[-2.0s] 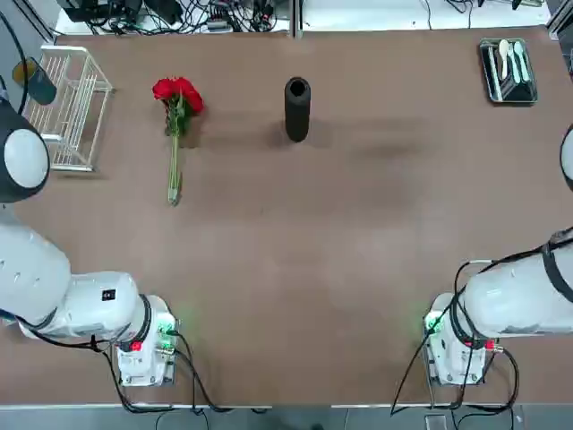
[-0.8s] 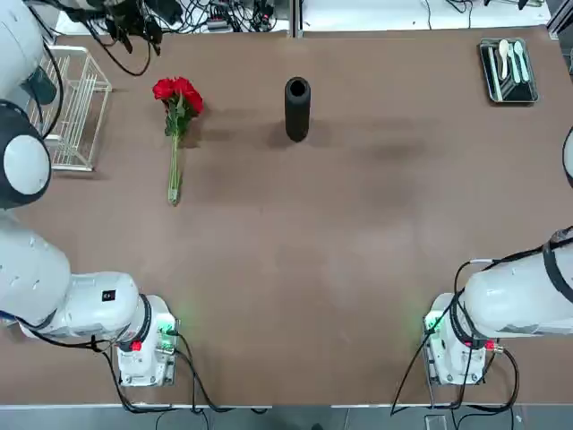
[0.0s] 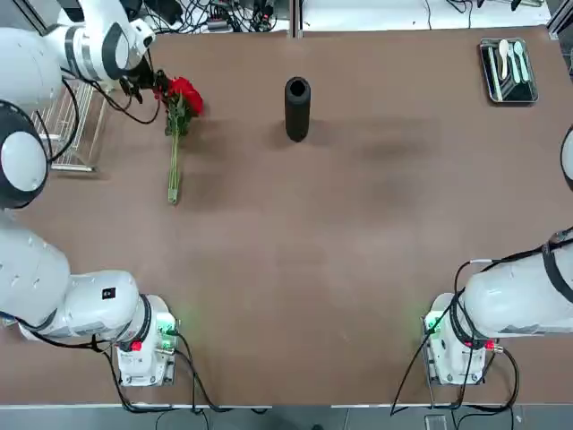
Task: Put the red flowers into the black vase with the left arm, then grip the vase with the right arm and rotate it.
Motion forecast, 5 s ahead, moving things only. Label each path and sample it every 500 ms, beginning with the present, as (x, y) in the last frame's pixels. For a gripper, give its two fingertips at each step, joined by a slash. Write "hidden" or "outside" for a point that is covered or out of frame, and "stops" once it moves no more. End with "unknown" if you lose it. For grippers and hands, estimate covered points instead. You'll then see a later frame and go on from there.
red rose bouquet: (177, 124) (177, 124) (177, 124) (177, 124) (175, 125) (175, 124) (167, 94) (159, 52) (161, 21) (182, 9) (219, 4)
left gripper: (141, 102)/(168, 101) (150, 123)/(178, 120) (156, 136)/(184, 132) (163, 146)/(188, 144) (172, 149)/(181, 150) (172, 145)/(180, 145) (167, 116)/(176, 116) (165, 70)/(173, 67) (169, 36)/(177, 31) (193, 25)/(201, 21) (227, 20)/(235, 16)
right gripper: (479, 7)/(513, 11) (480, 9)/(514, 12) (481, 8)/(516, 11) (484, 7)/(518, 10) (475, 8)/(509, 12) (469, 10)/(503, 14) (466, 10)/(500, 13) (466, 10)/(500, 13) (466, 10)/(500, 14) (466, 11)/(500, 16) (468, 14)/(501, 19)

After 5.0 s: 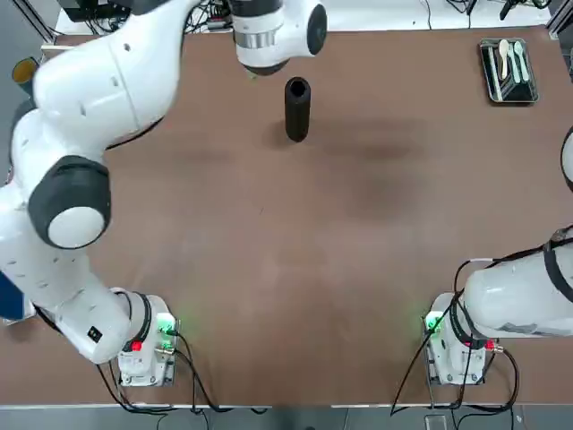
red rose bouquet: (219, 4) (255, 3) (277, 3) (280, 4) (283, 8) (285, 14) (285, 20) (285, 27) (286, 34) (288, 43) (289, 49)
left gripper: (227, 20)/(235, 16) (261, 20)/(270, 18) (279, 20)/(288, 19) (282, 23)/(291, 22) (285, 32)/(294, 30) (287, 41)/(296, 39) (288, 47)/(297, 46) (289, 54)/(298, 52) (290, 61)/(299, 59) (292, 71)/(301, 69) (291, 78)/(304, 75)

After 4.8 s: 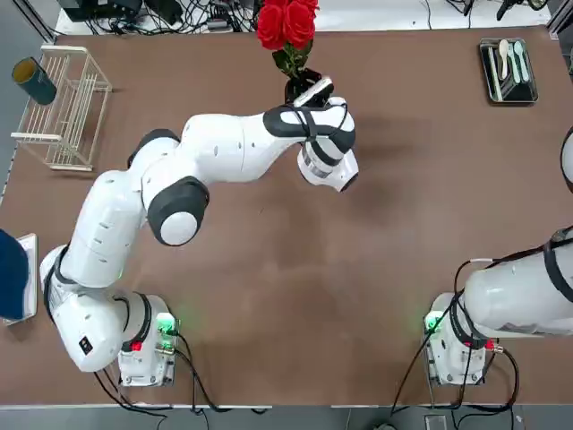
red rose bouquet: (289, 48) (290, 50) (290, 53) (290, 56) (290, 60) stops
left gripper: (293, 77)/(303, 74) (289, 79)/(305, 75) (285, 82)/(308, 76) (282, 85)/(311, 78) (284, 89)/(314, 83) (289, 92)/(319, 87) (293, 91)/(324, 86) (281, 83)/(312, 79) (236, 44)/(267, 44) outside outside
right gripper: (465, 15)/(498, 20) (465, 16)/(498, 20) (465, 16)/(498, 20) (464, 16)/(498, 21) (464, 16)/(498, 21) (462, 16)/(496, 21) (462, 16)/(495, 21) (457, 16)/(490, 20) (436, 17)/(468, 19) (393, 31)/(422, 34) (351, 49)/(376, 55)

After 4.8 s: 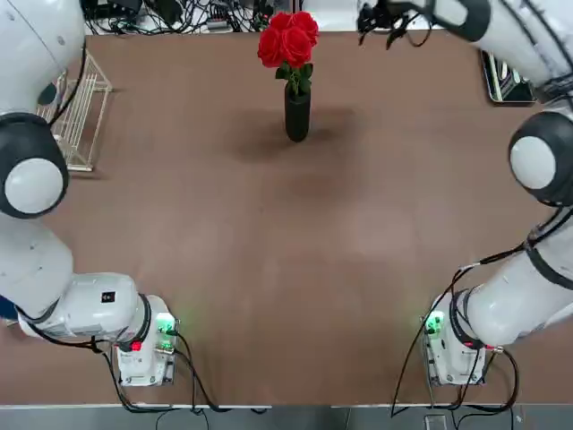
red rose bouquet: (290, 61) (289, 61) (289, 62) (288, 62) (288, 63) (288, 63) (290, 63) (293, 61) (297, 62) (306, 69) (313, 78)
black cylindrical vase: (297, 109) (297, 109) (297, 109) (297, 109) (297, 109) (299, 110) (299, 110) (299, 111) (306, 108) (318, 101) (324, 100)
right gripper: (360, 45)/(388, 49) (337, 55)/(359, 63) (314, 65)/(331, 76) (299, 73)/(313, 86) (296, 76)/(311, 92) (296, 80)/(309, 95) (297, 84)/(308, 97) (299, 84)/(309, 95) (304, 80)/(314, 91) (314, 73)/(326, 82) (319, 74)/(333, 81)

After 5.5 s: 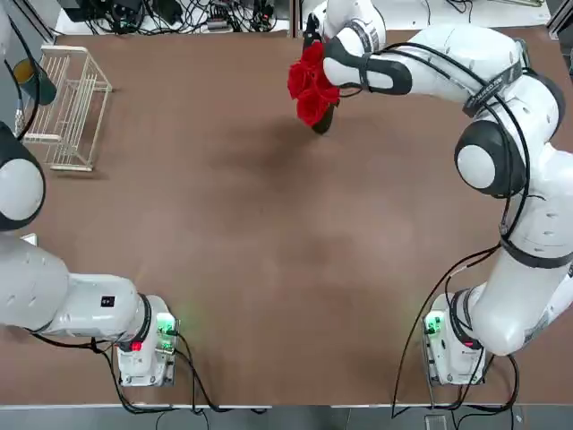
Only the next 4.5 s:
red rose bouquet: (316, 85) (314, 87) (315, 83) (316, 80) (320, 76) (322, 63) stops
right gripper: (319, 79)/(337, 83) (318, 79)/(338, 83) (312, 73)/(342, 79) (310, 63)/(342, 69) (312, 50)/(341, 58) (318, 42)/(346, 51) (333, 30)/(360, 40) outside outside outside

